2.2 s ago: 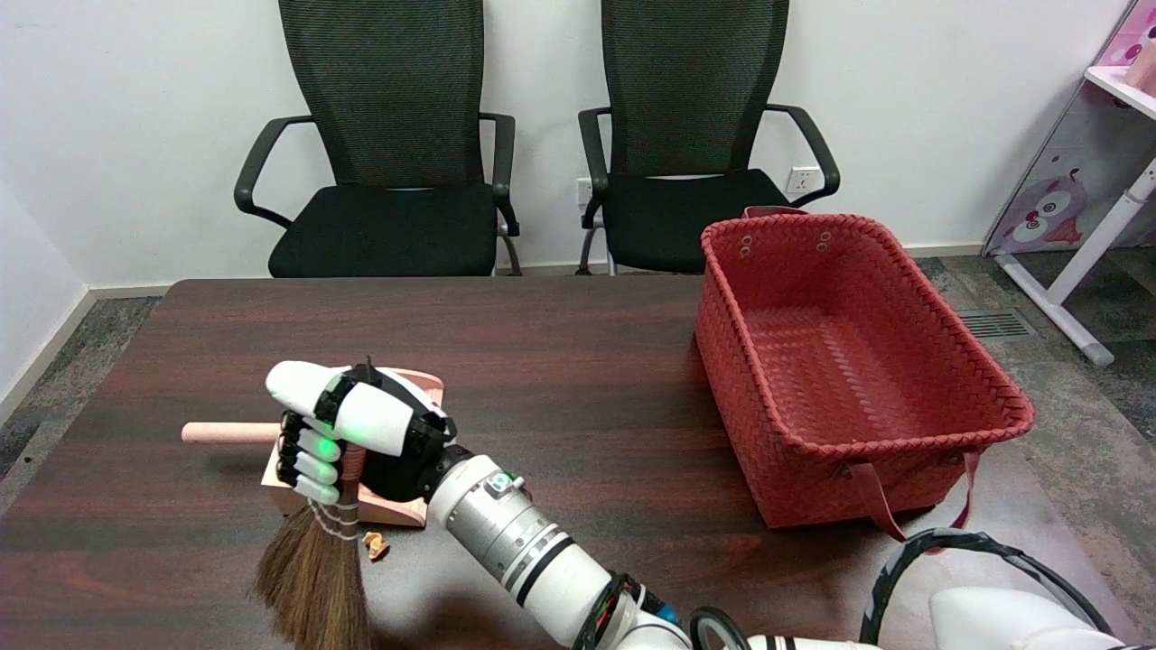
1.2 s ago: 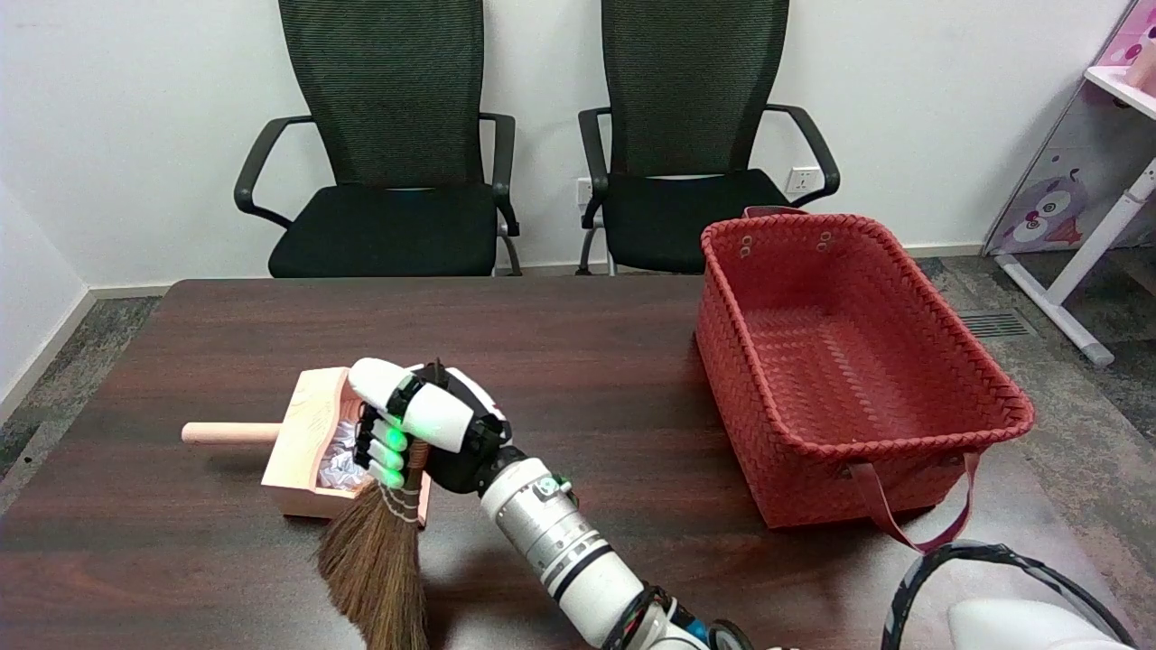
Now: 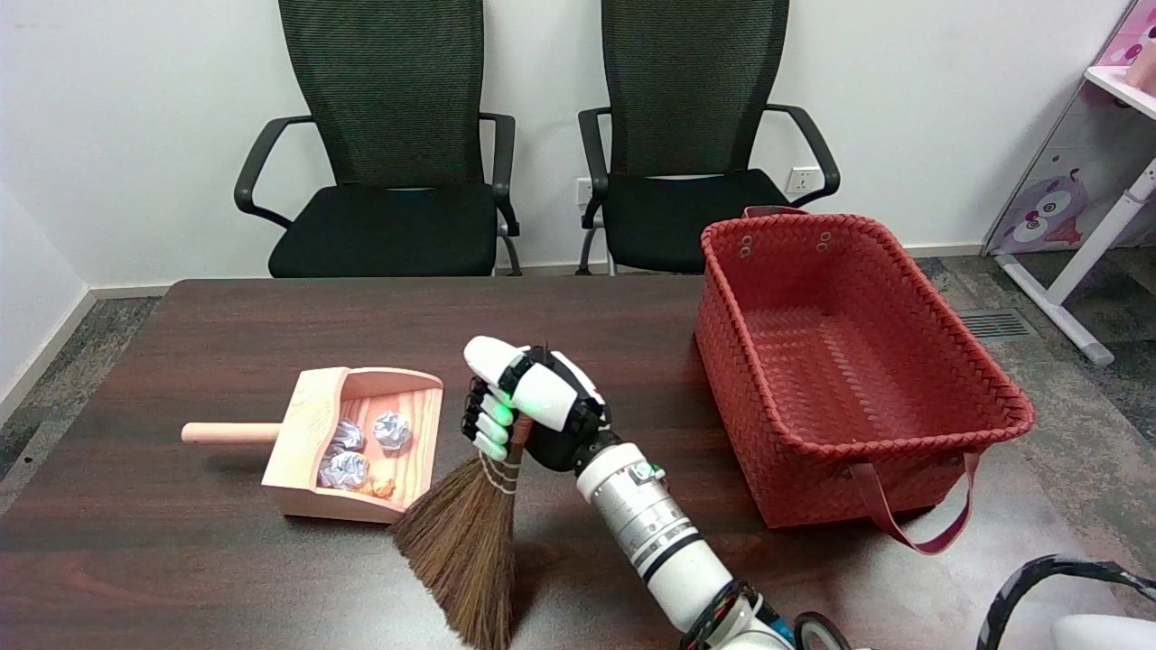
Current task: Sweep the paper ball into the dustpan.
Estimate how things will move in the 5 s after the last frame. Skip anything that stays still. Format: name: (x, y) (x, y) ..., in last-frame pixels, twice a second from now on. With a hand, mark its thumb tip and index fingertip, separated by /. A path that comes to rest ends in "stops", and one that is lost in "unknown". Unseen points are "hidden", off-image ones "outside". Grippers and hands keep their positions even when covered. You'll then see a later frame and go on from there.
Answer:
brown straw hand broom: (479, 509) (499, 489) (506, 459) (527, 417) (547, 376) (596, 340) (605, 343) (583, 353) (551, 354) (515, 375) (488, 401)
white five-fingered robot hand: (473, 352)/(509, 415) (486, 334)/(522, 395) (486, 305)/(526, 368) (500, 266)/(544, 333) (515, 227)/(562, 298) (538, 203)/(587, 276) (525, 210)/(577, 285) (479, 243)/(526, 307) (424, 274)/(461, 323) (375, 301)/(416, 347) (334, 334)/(368, 374)

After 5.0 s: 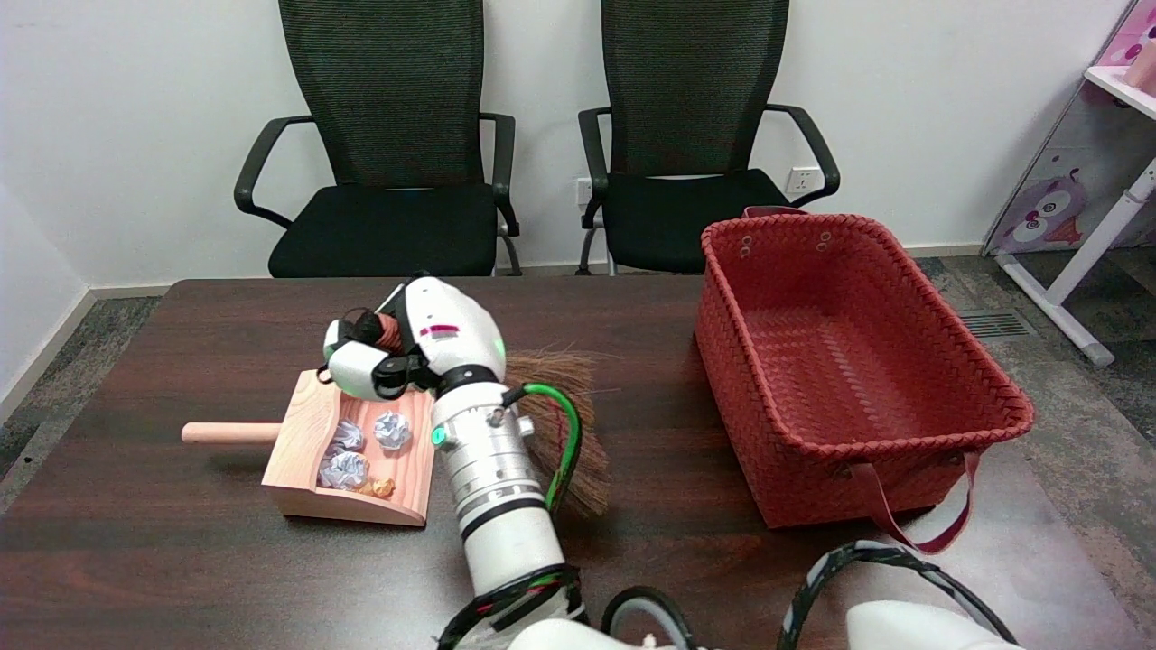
brown straw hand broom: (488, 401) (466, 404) (443, 413) (436, 426) (417, 435) (379, 439) (349, 397) (408, 350) (468, 303) (544, 299) (591, 311)
crumpled paper ball: (392, 430) (392, 430) (392, 430) (392, 430) (392, 430) hidden hidden hidden (403, 451) stops
white five-fingered robot hand: (334, 334)/(368, 374) (307, 348)/(343, 390) (294, 352)/(334, 397) (294, 360)/(336, 403) (289, 348)/(332, 395) (275, 305)/(318, 368) (298, 247)/(332, 320) (378, 198)/(406, 274) (459, 148)/(479, 229) (540, 145)/(561, 220) (591, 161)/(605, 235)

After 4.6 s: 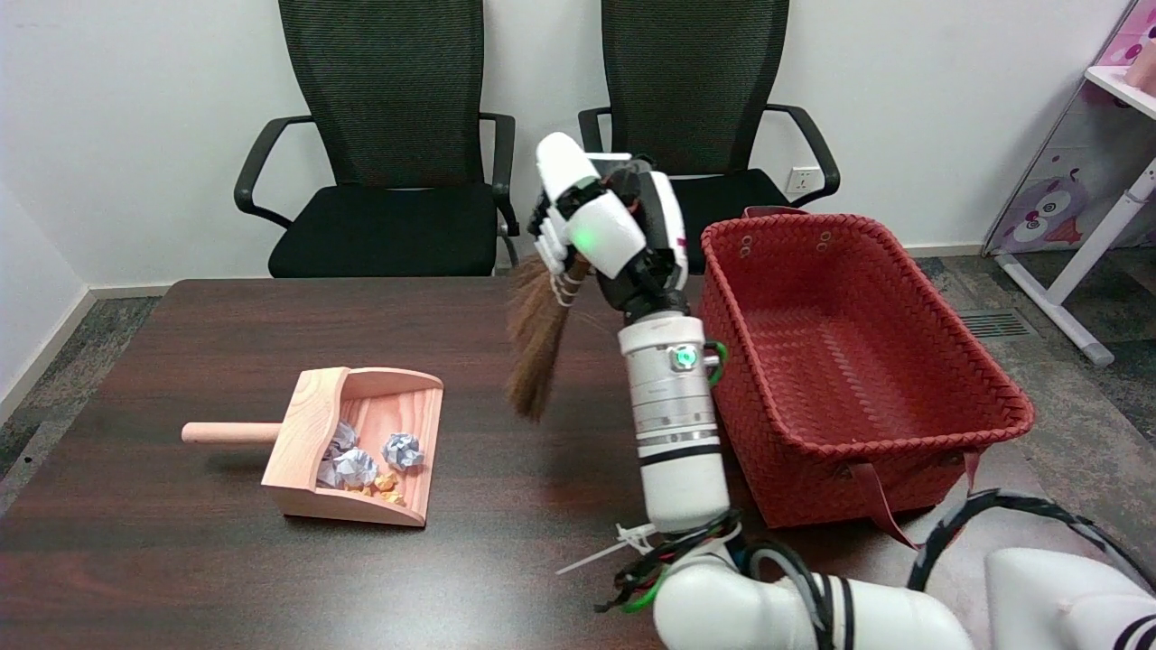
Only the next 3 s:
brown straw hand broom: (555, 298) (597, 313) (613, 313) (628, 312) (642, 311) (640, 318) (638, 325)
white five-fingered robot hand: (551, 144)/(573, 218) (597, 163)/(610, 237) (604, 164)/(623, 236) (608, 163)/(634, 234) (612, 163)/(646, 231) (610, 168)/(644, 238) (606, 175)/(642, 245)

